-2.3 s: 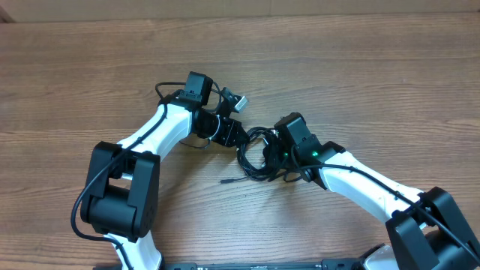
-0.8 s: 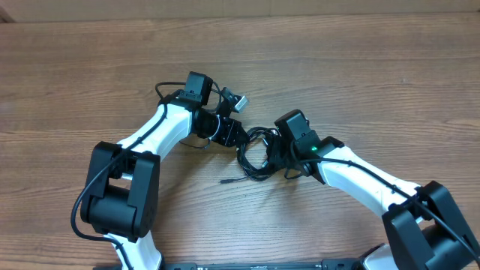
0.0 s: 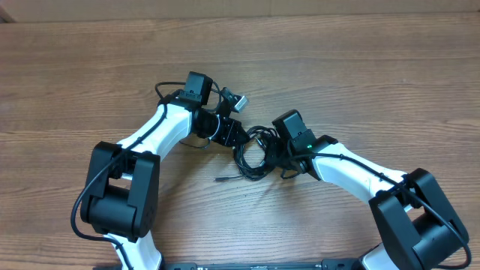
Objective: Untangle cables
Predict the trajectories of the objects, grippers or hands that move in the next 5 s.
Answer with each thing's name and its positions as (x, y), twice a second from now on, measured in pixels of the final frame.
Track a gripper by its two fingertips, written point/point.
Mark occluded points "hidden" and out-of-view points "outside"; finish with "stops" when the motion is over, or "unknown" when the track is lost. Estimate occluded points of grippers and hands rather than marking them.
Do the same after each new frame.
robot's left gripper: (249, 140)/(249, 140) (249, 140)/(249, 140) (249, 140)/(249, 140) (246, 139)/(246, 139) (236, 136)/(237, 136) (224, 134)/(239, 137) (226, 138)/(240, 140) (226, 138)/(238, 140) (214, 137)/(238, 138) (226, 137)/(251, 142) (217, 136)/(241, 138)
robot's right gripper: (267, 155)/(272, 156) (259, 155)/(264, 156) (259, 154)/(267, 156) (263, 158)/(264, 158) (254, 154)/(254, 154) (253, 155)/(253, 155) (264, 148)/(264, 148) (280, 149)/(280, 149) (265, 152)/(265, 152) (261, 152)/(262, 152) (268, 149)/(268, 149)

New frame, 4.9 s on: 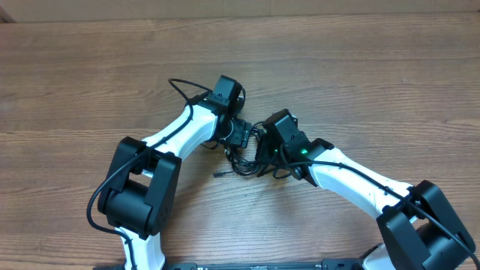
tangled black cables: (247, 151) (244, 144) (241, 137) (243, 139) (244, 139) (243, 138) (242, 138) (241, 137) (241, 138) (241, 140) (248, 141)
robot's left gripper: (220, 136)/(244, 140) (205, 135)/(230, 135) (182, 136)/(210, 135) (190, 134)/(217, 133) (206, 133)/(231, 133) (209, 132)/(234, 132) (210, 131)/(235, 132) (212, 129)/(238, 133) (203, 127)/(231, 131) (200, 126)/(227, 130) (196, 127)/(227, 133)
robot's right gripper: (264, 149)/(264, 149) (282, 143)/(282, 143) (285, 144)/(285, 144) (282, 148)/(292, 154) (265, 146)/(272, 149) (241, 155)/(253, 160) (244, 154)/(250, 157) (249, 153)/(249, 153) (248, 146)/(248, 146) (257, 144)/(257, 144) (270, 151)/(270, 151)

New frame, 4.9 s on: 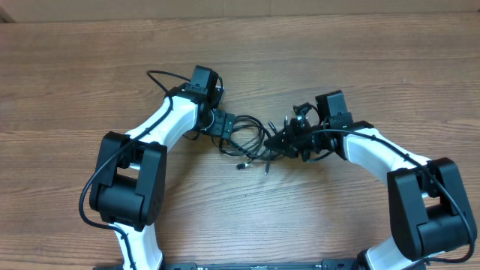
robot's left gripper: (198, 126)/(228, 131) (195, 138)/(227, 142) (207, 155)/(238, 155) (212, 154)/(240, 152) (215, 143)/(241, 142) (226, 147)/(234, 147) (230, 134)/(233, 134) (222, 130)/(225, 131) (216, 129)/(222, 131) (204, 130)/(220, 133) (207, 130)/(222, 132)
robot's right gripper: (266, 145)/(266, 145) (274, 156)/(277, 158) (268, 159)/(273, 161) (266, 160)/(270, 162) (261, 165)/(264, 166) (265, 163)/(265, 163) (258, 158)/(258, 158) (269, 155)/(269, 155) (261, 165)/(266, 167) (258, 148)/(265, 150) (256, 141)/(260, 142)

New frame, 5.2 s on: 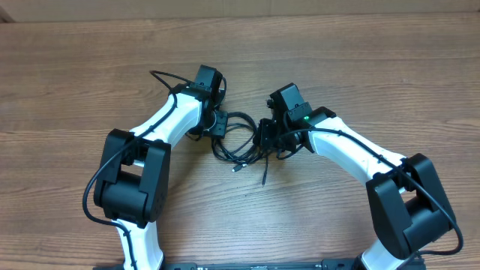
robot's left gripper: (207, 130)/(223, 132) (207, 130)/(223, 132) (207, 130)/(223, 132) (207, 130)/(223, 132) (207, 130)/(223, 132) (207, 130)/(223, 132) (207, 130)/(223, 132) (207, 130)/(223, 132) (212, 131)/(228, 133) (218, 134)/(232, 136) (219, 134)/(231, 136)
robot's right gripper: (256, 141)/(261, 142) (254, 139)/(259, 140) (252, 141)/(257, 142) (255, 143)/(260, 145) (257, 147)/(262, 149) (256, 147)/(260, 148) (247, 133)/(258, 136) (246, 147)/(254, 149) (248, 147)/(254, 149) (253, 147)/(256, 148) (250, 142)/(250, 142)

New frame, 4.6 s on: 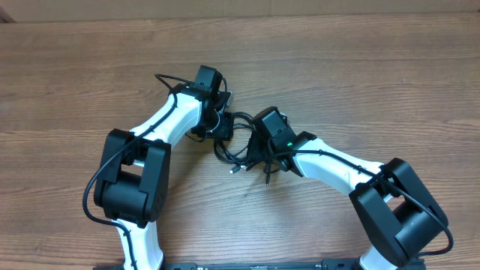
robot's left gripper: (218, 134)/(232, 136) (219, 134)/(231, 136) (219, 134)/(231, 136) (219, 134)/(231, 136) (219, 134)/(231, 136) (204, 134)/(220, 136) (198, 132)/(212, 132) (204, 161)/(212, 158) (211, 158)/(212, 157) (216, 146)/(230, 141) (228, 150)/(228, 150)
robot's right gripper: (253, 147)/(256, 148) (248, 140)/(248, 140) (253, 120)/(253, 120) (271, 137)/(271, 137) (271, 142)/(285, 146) (281, 151)/(308, 159) (282, 150)/(314, 160) (283, 150)/(314, 160) (282, 149)/(314, 160) (284, 151)/(316, 161) (286, 159)/(318, 169)

